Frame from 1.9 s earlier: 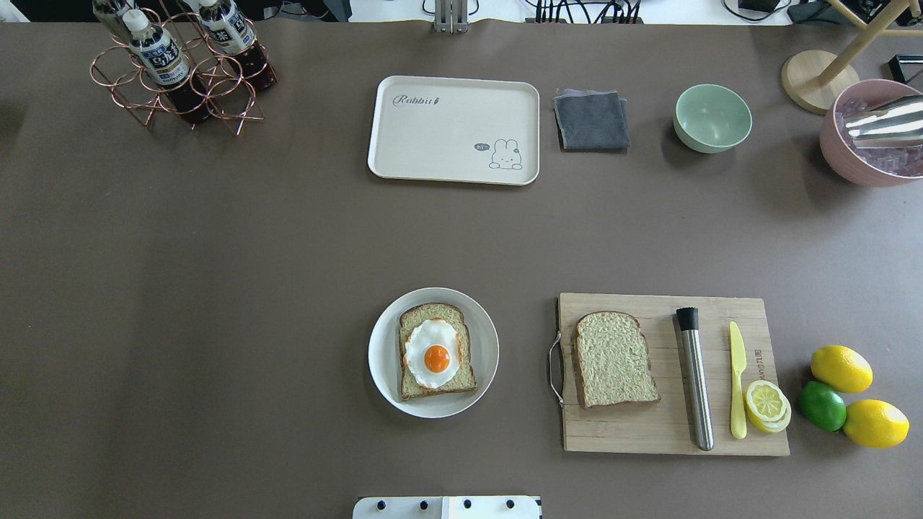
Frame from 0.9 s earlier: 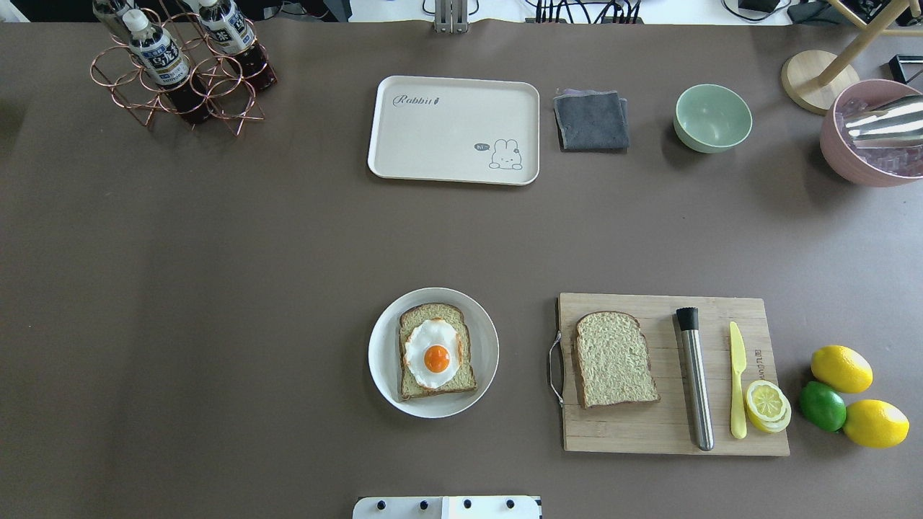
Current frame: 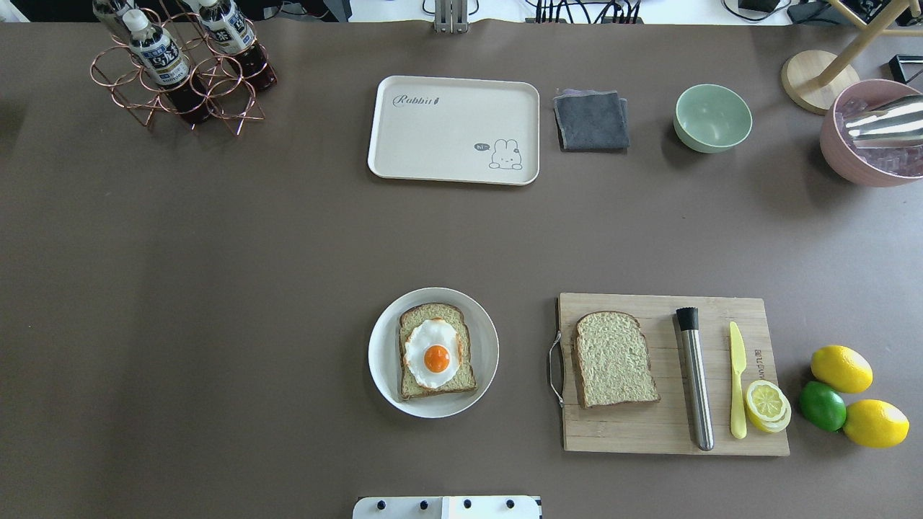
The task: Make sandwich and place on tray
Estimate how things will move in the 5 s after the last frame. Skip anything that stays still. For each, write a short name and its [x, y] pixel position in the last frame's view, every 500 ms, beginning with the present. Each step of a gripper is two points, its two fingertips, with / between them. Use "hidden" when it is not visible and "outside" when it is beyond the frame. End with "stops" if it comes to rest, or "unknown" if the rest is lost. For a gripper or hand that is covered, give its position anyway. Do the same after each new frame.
robot's left gripper: outside outside outside outside [63, 221]/[104, 231] [171, 258]/[212, 263] [220, 278]/[263, 282] [233, 280]/[276, 285] [238, 283]/[280, 288] stops
robot's right gripper: outside outside outside [907, 229]/outside [795, 234]/[852, 234] [686, 249]/[742, 254] [613, 277]/[666, 285] [612, 307]/[663, 312] [620, 316]/[663, 320] [619, 328]/[659, 332] [613, 343]/[652, 346]

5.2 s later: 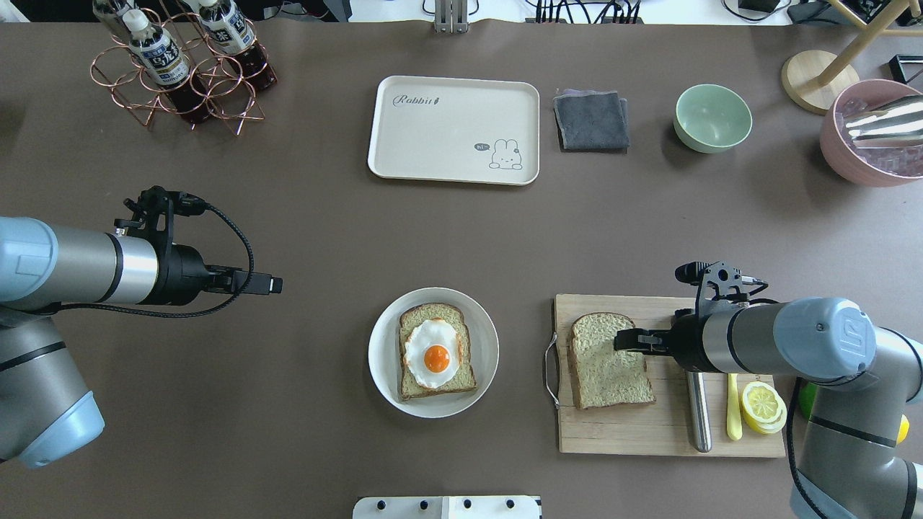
plain bread slice: [609, 362] [604, 361] [596, 359] [563, 349] [520, 344] [444, 356] [426, 353] [426, 348] [429, 343] stops
robot's left gripper: [241, 280]/[283, 285] [241, 281]/[284, 286] [241, 281]/[284, 286] [241, 281]/[284, 286] [242, 281]/[284, 286] [247, 280]/[289, 285] [247, 280]/[290, 283] [248, 280]/[290, 283] [254, 278]/[297, 281] stops
robot's right gripper: [613, 343]/[649, 347] [620, 345]/[631, 347] [618, 344]/[623, 345] [598, 334]/[602, 335] [549, 327]/[552, 328] [467, 341]/[470, 342] [444, 331]/[448, 332] [451, 321]/[454, 321] [450, 331]/[454, 331] [449, 335]/[452, 335] [457, 325]/[461, 325]

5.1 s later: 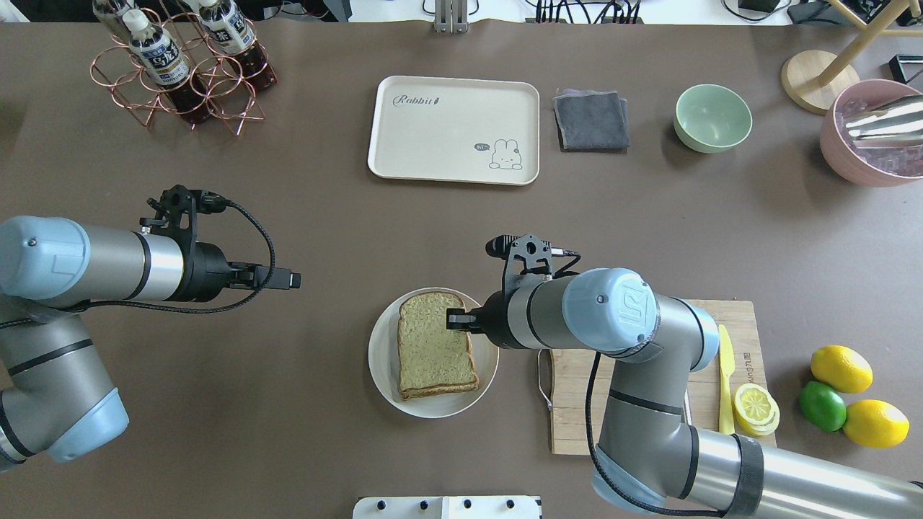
robot's left gripper: [261, 278]/[304, 282] [264, 280]/[307, 283] [268, 284]/[311, 286] [303, 301]/[351, 300] [345, 332]/[398, 333] [361, 357]/[414, 360] [356, 349]/[409, 353] [351, 332]/[398, 337] [352, 336]/[394, 341] [364, 344]/[389, 347] [368, 346]/[390, 349]
robot's right gripper: [458, 325]/[462, 325] [441, 325]/[478, 327] [477, 305]/[528, 310] [573, 253]/[625, 262] [739, 234]/[796, 236] outside outside stops

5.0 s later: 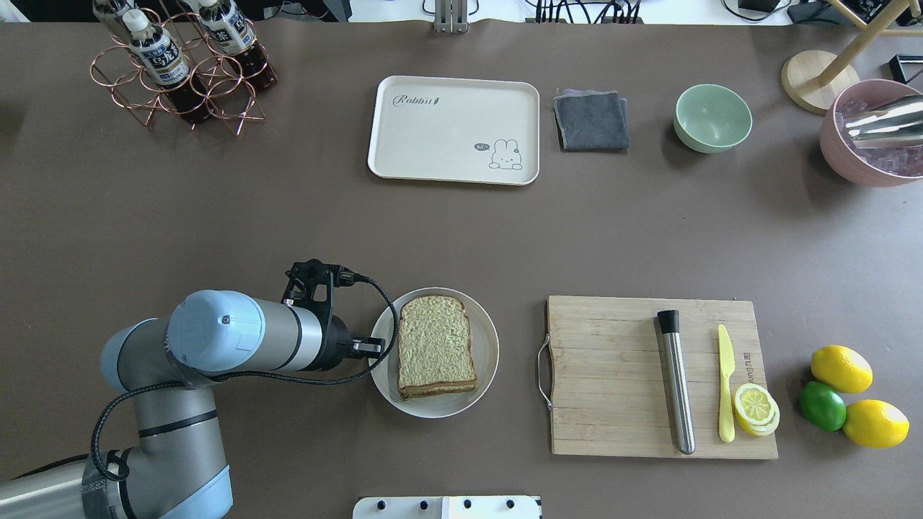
plain bread slice: [434, 343] [435, 354] [433, 356] [435, 331] [445, 265] [457, 188] [466, 133] [466, 114] [465, 109] stops
round white plate: [434, 353] [434, 358] [432, 360] [431, 337] [439, 273] [450, 199] [459, 146] [458, 123] stops
brown-crusted bread slice: [436, 352] [436, 357] [433, 359] [434, 335] [442, 273] [452, 200] [460, 147] [460, 126] stops
fried egg: hidden hidden hidden hidden hidden [456, 172] [460, 146] [460, 124] stops
robot's left gripper: [368, 346]/[390, 349] [374, 347]/[386, 349] [377, 348]/[379, 348] [376, 348]/[377, 348] [372, 279]/[374, 279] [383, 203]/[384, 203] [400, 146]/[402, 146] [404, 122]/[405, 122] [405, 119]/[406, 118] [403, 119]/[418, 115] [380, 121]/[425, 111]

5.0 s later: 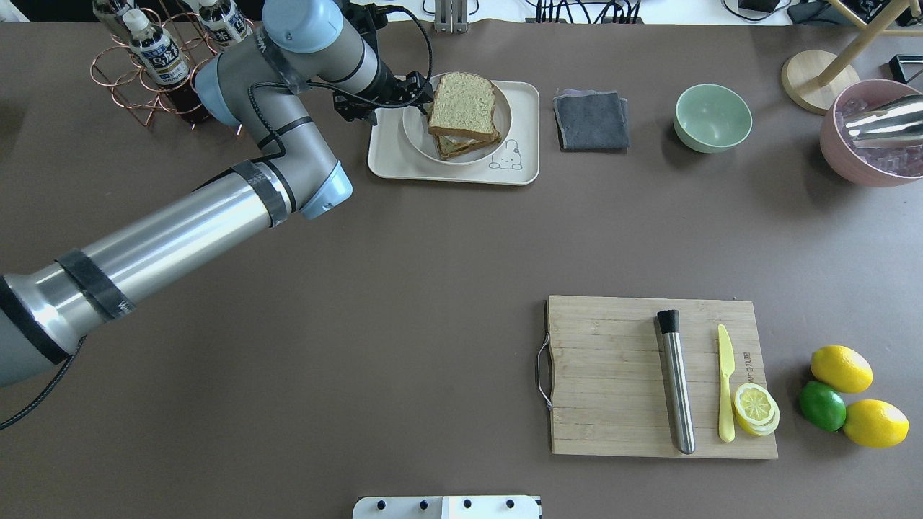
robot's left gripper: [381, 121]/[426, 111] [320, 161]/[371, 150] [170, 203]/[227, 203] outside outside outside outside outside outside outside outside

